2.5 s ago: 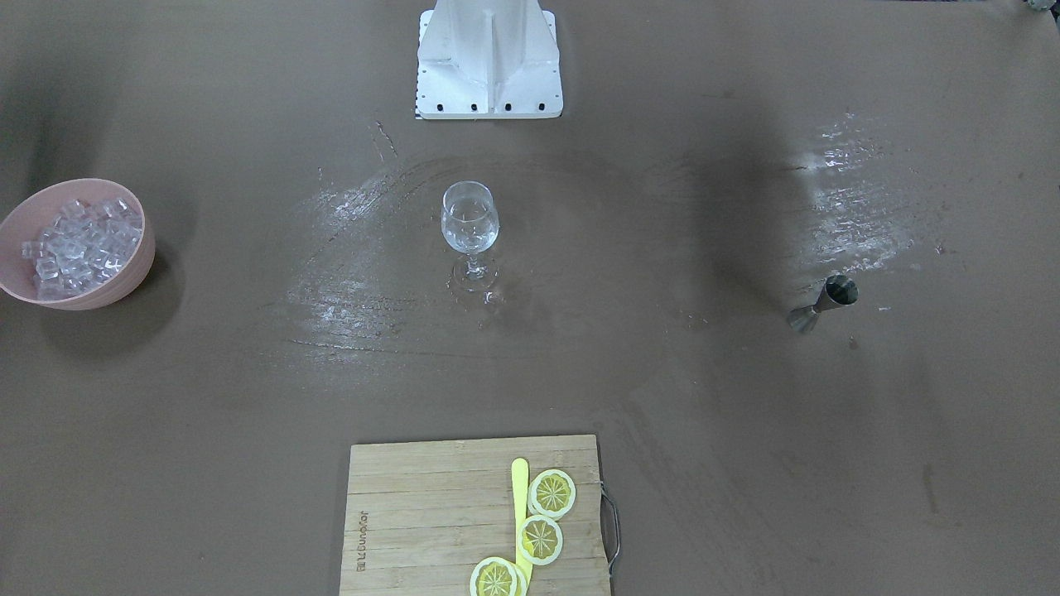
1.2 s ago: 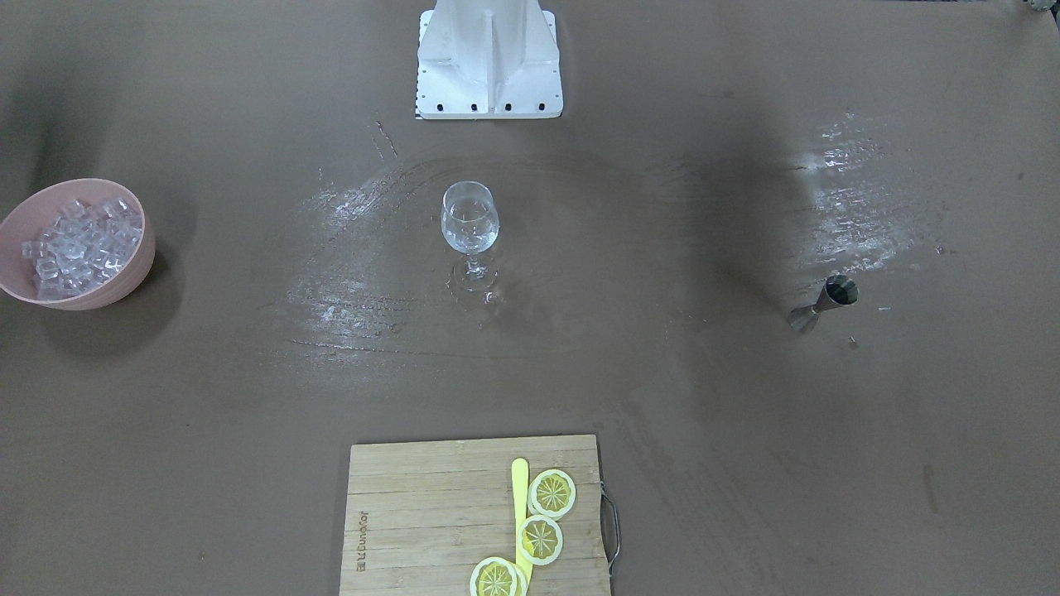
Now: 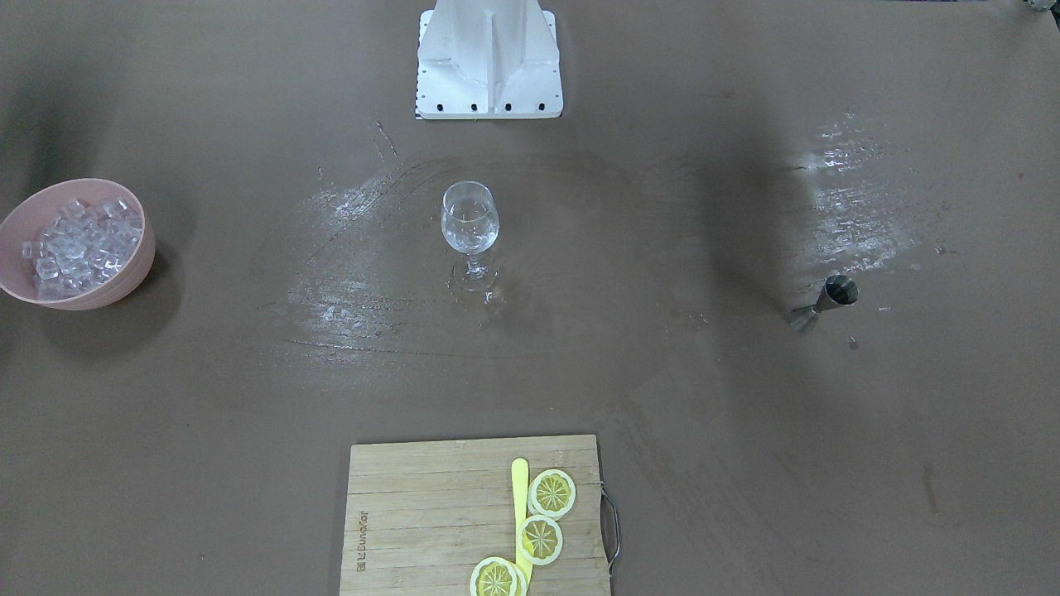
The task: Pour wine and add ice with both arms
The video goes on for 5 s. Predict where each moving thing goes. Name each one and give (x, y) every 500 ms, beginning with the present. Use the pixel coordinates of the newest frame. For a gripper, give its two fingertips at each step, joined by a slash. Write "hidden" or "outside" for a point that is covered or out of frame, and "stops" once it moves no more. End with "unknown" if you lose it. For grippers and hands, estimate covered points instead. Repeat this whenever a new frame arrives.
robot's left gripper: outside outside outside outside/(1008, 232) (1022, 272)/(951, 248) (950, 257)/(883, 236) (911, 255)/(846, 237) (883, 258)/(820, 243) (875, 277)/(815, 263) (856, 299)/(799, 288) (849, 310)/(793, 300)

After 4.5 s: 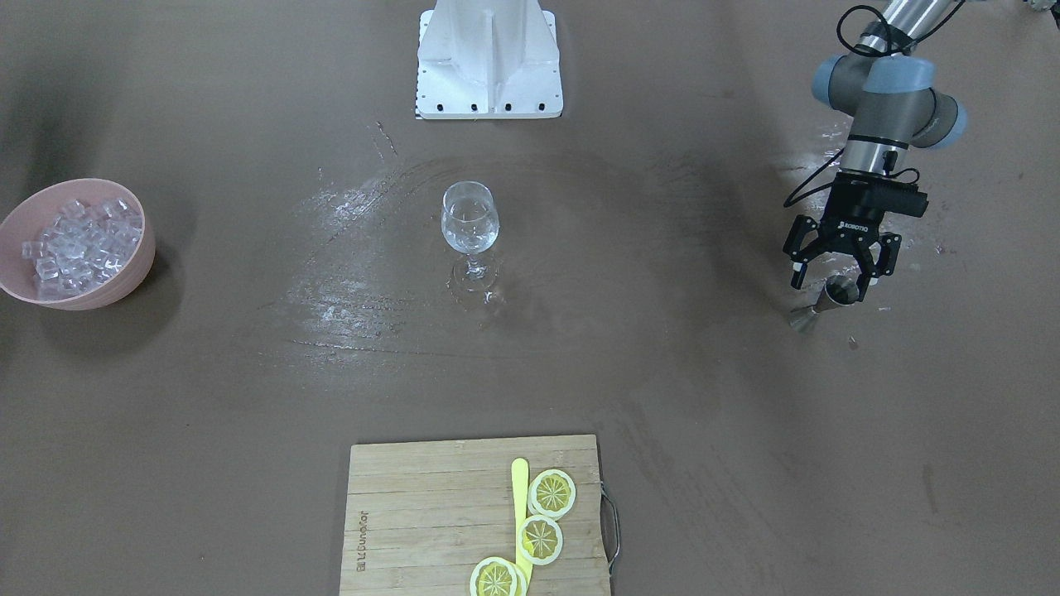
robot's left gripper: (855, 300)/(797, 289) (850, 311)/(794, 301) (857, 317)/(802, 307) (853, 315)/(798, 306) (837, 311)/(785, 303) (832, 311)/(784, 303) (836, 312)/(789, 304) (841, 316)/(793, 308) (839, 319)/(795, 312) (835, 321)/(799, 316) (829, 323)/(805, 320)

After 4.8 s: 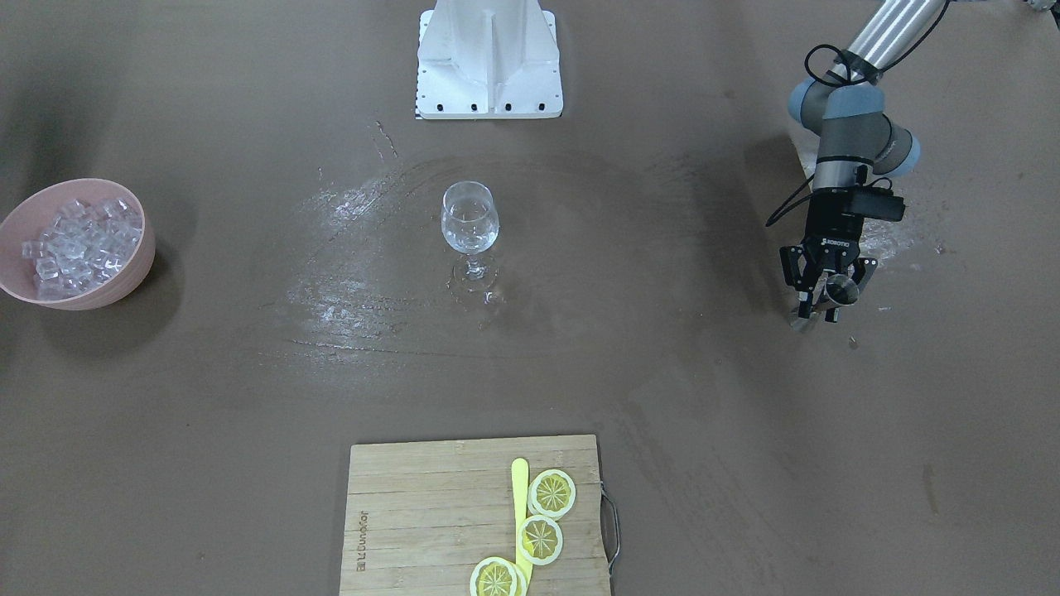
steel jigger: (825, 303) (825, 303) (825, 303) (808, 299) (776, 292) (744, 284) (705, 274) (666, 264) (634, 236) (608, 210) (583, 205)
robot's left gripper: (830, 323)/(804, 319) (825, 324)/(809, 322) (823, 324)/(810, 322) (812, 327)/(799, 324) (779, 319)/(765, 315) (737, 308)/(724, 302) (712, 300)/(700, 292) (668, 289)/(657, 280) (622, 261)/(614, 250) (599, 233)/(593, 221) (581, 246)/(574, 234)

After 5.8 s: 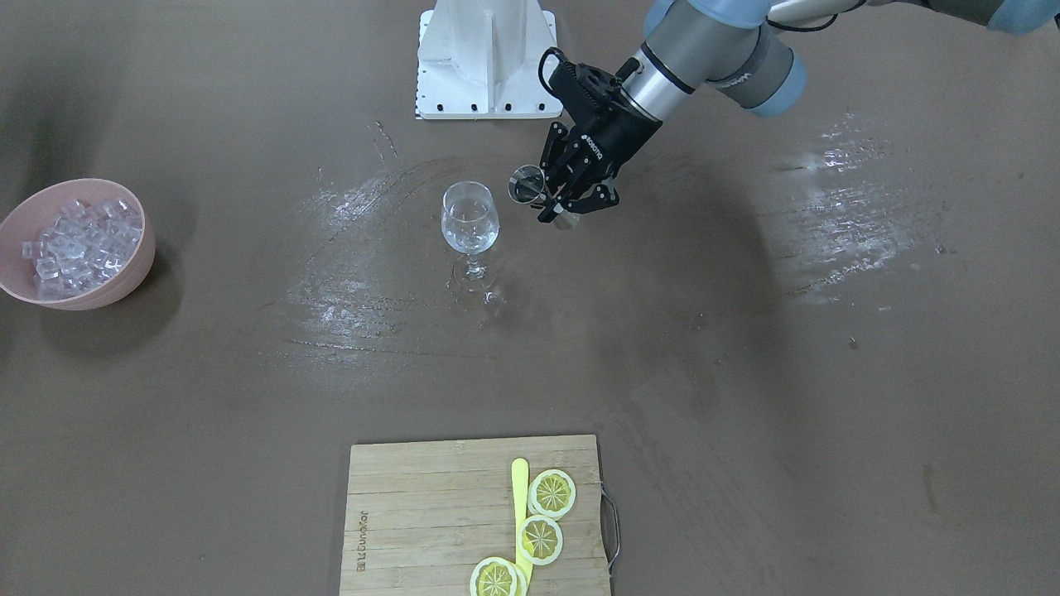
steel jigger: (543, 197) (531, 187) (519, 177) (513, 175) (509, 174) (506, 174) (505, 174) (507, 176) (510, 178) stops
robot's left gripper: (542, 224)/(535, 213) (531, 212)/(525, 201) (520, 202)/(514, 191) (515, 200)/(509, 189) (512, 199)/(506, 189) (514, 200)/(508, 190) (514, 200)/(507, 190) (516, 201)/(510, 191) stops

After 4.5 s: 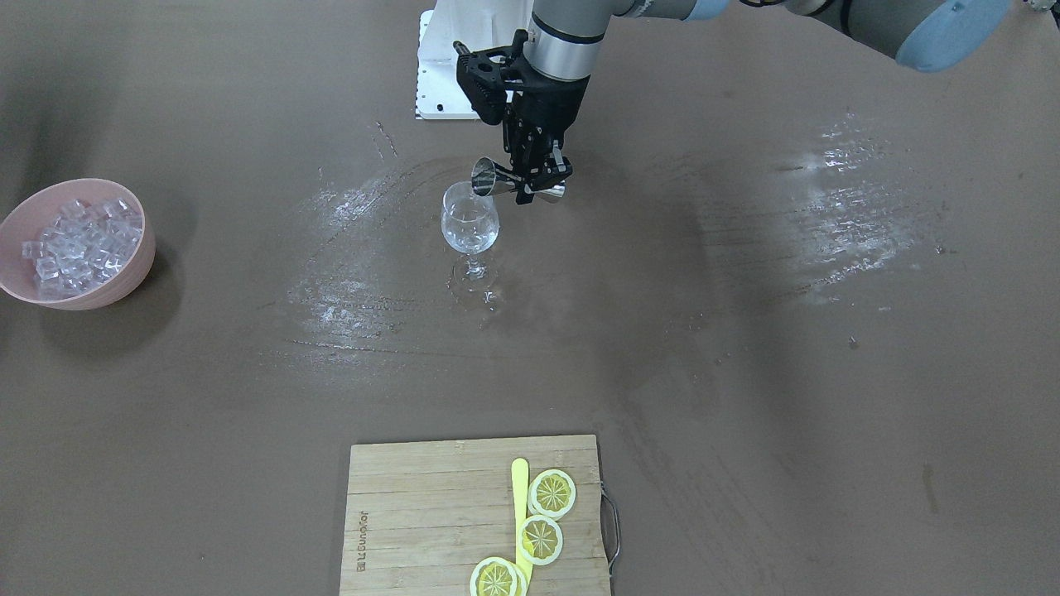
robot's left gripper: (522, 205)/(515, 195) (523, 205)/(517, 195) (528, 205)/(521, 195) (535, 206)/(529, 197) (545, 209)/(538, 200) (545, 204)/(539, 196) (537, 196)/(531, 188) (540, 193)/(535, 185) (541, 196)/(536, 188) (528, 189)/(524, 181) (521, 188)/(517, 181)

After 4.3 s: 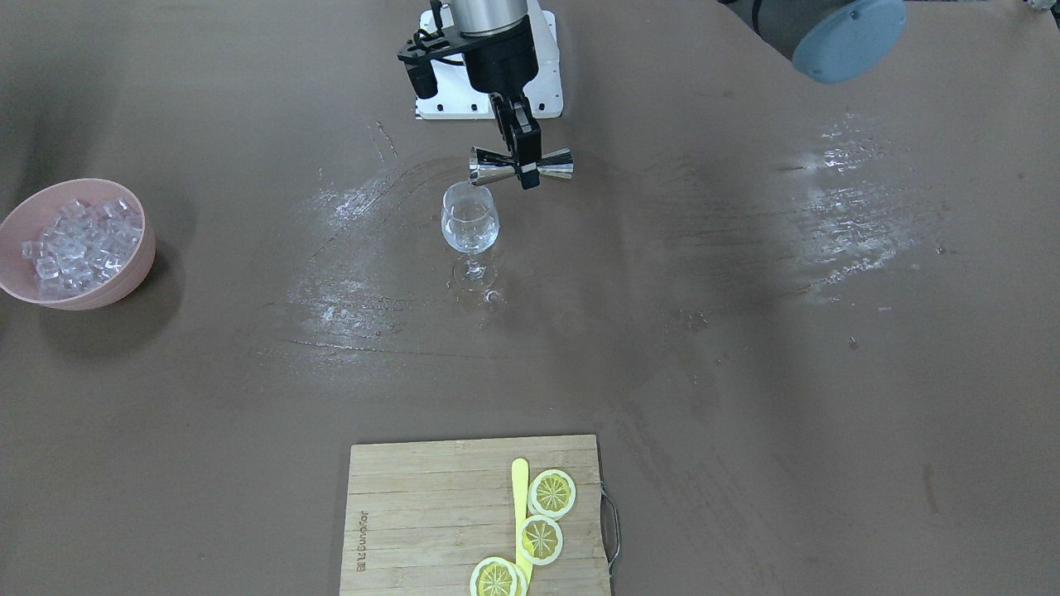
steel jigger: (517, 166) (511, 164) (505, 162) (507, 165) (516, 175) (526, 185) (562, 210) (598, 235) (638, 250) (680, 257) (721, 277)
robot's left gripper: (532, 190)/(528, 183) (524, 190)/(520, 182) (517, 185)/(513, 178) (517, 185)/(513, 178) (516, 180)/(512, 172) (539, 212)/(534, 204) (564, 244)/(558, 235) (608, 267)/(601, 258) (645, 274)/(634, 265) (681, 279)/(669, 270) (714, 306)/(702, 297)

